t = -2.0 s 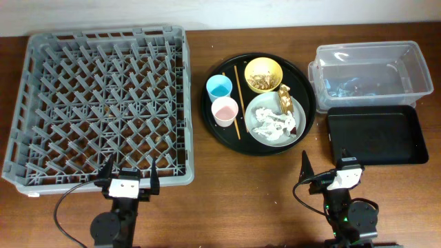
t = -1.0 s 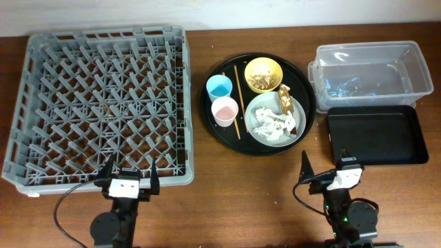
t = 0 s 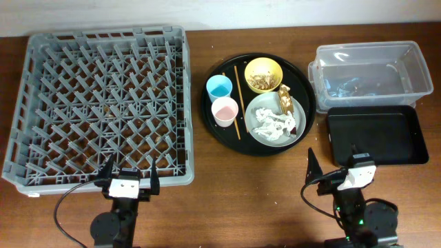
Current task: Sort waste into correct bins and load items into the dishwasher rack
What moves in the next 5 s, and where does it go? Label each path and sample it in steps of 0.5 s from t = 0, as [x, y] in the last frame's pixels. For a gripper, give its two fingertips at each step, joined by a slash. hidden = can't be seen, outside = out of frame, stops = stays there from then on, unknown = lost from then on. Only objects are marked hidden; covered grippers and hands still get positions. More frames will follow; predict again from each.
gold wrapper: [287, 108] [287, 108] [287, 108] [287, 108] [286, 109] [284, 110] [300, 102] [338, 83] [342, 81] stops
crumpled white napkin: [275, 118] [275, 118] [275, 118] [275, 118] [277, 118] [279, 118] [298, 109] [335, 87] [334, 81] stops
crumpled white napkin: [269, 131] [269, 131] [269, 131] [269, 131] [270, 130] [270, 130] [270, 132] [270, 134] [270, 134] [271, 134] [279, 130]
robot's right gripper: [310, 148]/[349, 143] [311, 114]/[353, 105] [283, 91]/[316, 86] [268, 114]/[298, 112] [262, 123]/[291, 121] [280, 128]/[280, 128] [285, 110]/[285, 110] [354, 71]/[355, 71] [337, 60]/[366, 71] [276, 87]/[306, 88] [265, 132]/[281, 133]

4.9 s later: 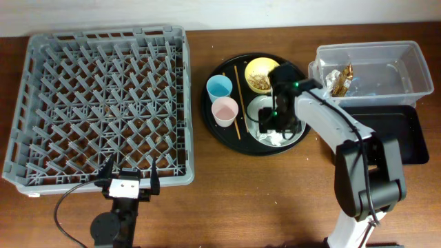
yellow bowl: [263, 75] [263, 75] [263, 75] [263, 75] [263, 75] [263, 75] [265, 74] [289, 76] [326, 111] [349, 141] [348, 137]
crumpled white napkin: [271, 134] [307, 111] [342, 87] hidden [352, 83] [352, 83] [352, 83] hidden hidden [352, 83] [352, 83]
light grey plate: [276, 119] [276, 119] [276, 119] [276, 119] [276, 119] [276, 119] [274, 120] [267, 125] stops
robot's right gripper: [262, 130]/[283, 130] [283, 106]/[284, 106] [345, 56]/[374, 70] [291, 35]/[319, 37] [249, 72]/[269, 68] [246, 84]/[256, 79] [250, 84]/[250, 84] [266, 71]/[266, 71] [323, 107]/[323, 107] [335, 133]/[335, 133] [343, 132]/[343, 132]

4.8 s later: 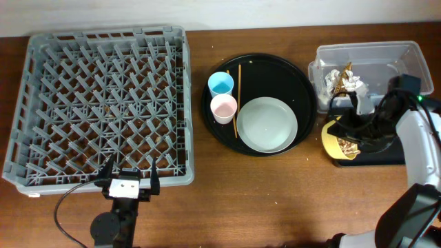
yellow bowl: [340, 140] [360, 132] [369, 130] [376, 130] [380, 130] [380, 130] [381, 136] [341, 112] [301, 87] hidden hidden
robot's right gripper: [329, 131]/[330, 131] [368, 124]/[368, 124] [363, 119]/[363, 119] [391, 120]/[391, 121] [395, 121]/[394, 121] [394, 121]/[394, 121] [392, 125]/[392, 125] [345, 77]/[346, 77] [268, 64]/[268, 64] [254, 88]/[267, 82] [241, 73]/[259, 70]

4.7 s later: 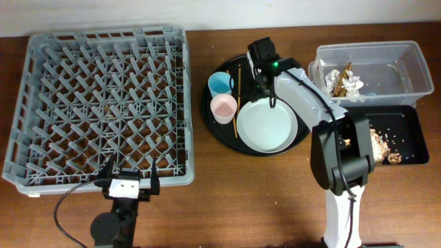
pink cup: [223, 108] [223, 108] [223, 108] [226, 112] [242, 74] [229, 81] [218, 90] [206, 98] [195, 106] [168, 107] [167, 123]
robot's left gripper: [114, 156]/[152, 159] [114, 156]/[152, 159] [114, 156]/[152, 159] [114, 156]/[152, 158] [132, 138]/[164, 137] [186, 107]/[192, 89] [199, 120]/[200, 97] [203, 121]/[203, 106] [202, 114]/[202, 103] [162, 113]/[171, 99] [150, 132]/[172, 125]
robot's right gripper: [253, 92]/[271, 86] [220, 96]/[236, 94] [229, 102]/[243, 101] [237, 111]/[237, 111] [255, 76]/[256, 76] [242, 82]/[242, 83] [222, 95]/[222, 95] [206, 111]/[206, 111] [209, 111]/[216, 109] [251, 101]/[268, 106] [259, 111]/[281, 115]

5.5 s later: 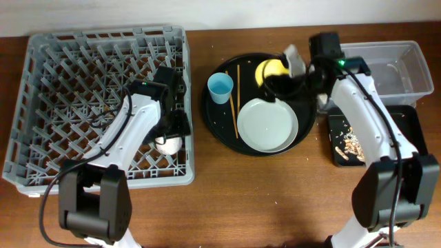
blue cup: [220, 87] [220, 87] [231, 82] [234, 79] [211, 88] [194, 91] [186, 92] [171, 98] [172, 109] [168, 106] [168, 106]
robot's left gripper: [152, 140]/[182, 133] [141, 105]/[175, 95] [139, 102]/[173, 91] [178, 88]/[197, 76] [200, 99]/[200, 86] [200, 95]/[198, 87] [194, 97]/[197, 89] [149, 95]/[170, 90] [148, 108]/[179, 104] [168, 63]/[203, 63] [239, 68]/[269, 74]
robot's right gripper: [254, 93]/[277, 94] [226, 76]/[250, 78] [235, 93]/[235, 93] [244, 81]/[244, 81] [215, 91]/[216, 91] [203, 90]/[203, 90] [213, 80]/[225, 83] [263, 92]/[284, 96] [267, 97]/[289, 100] [301, 79]/[335, 85] [338, 98]/[378, 108]

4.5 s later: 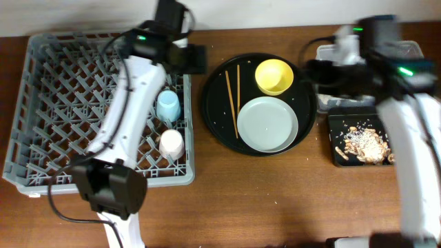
yellow bowl: [274, 76] [274, 76] [277, 79] [266, 73] [206, 32] [139, 3] [150, 41] [147, 44] [153, 42] [158, 52] [163, 64]
light grey plate: [267, 125] [267, 125] [265, 125] [263, 126] [258, 127] stops
wooden chopstick: [238, 99] [238, 99] hidden hidden hidden [229, 99] stops
wooden chopstick: [232, 104] [232, 104] [230, 105] [229, 105] [224, 106] stops
robot's left gripper: [168, 63]/[203, 63] [239, 68]/[269, 74] [256, 81]/[268, 82] [258, 81]/[258, 81] [208, 53]/[208, 53] [129, 20]/[129, 20] [141, 45]/[141, 45] [140, 46]/[140, 46] [147, 45]/[147, 45] [152, 50]/[152, 50] [160, 63]/[174, 71]
robot's right gripper: [301, 79]/[335, 85] [338, 98]/[378, 108] [337, 103]/[377, 113] stops

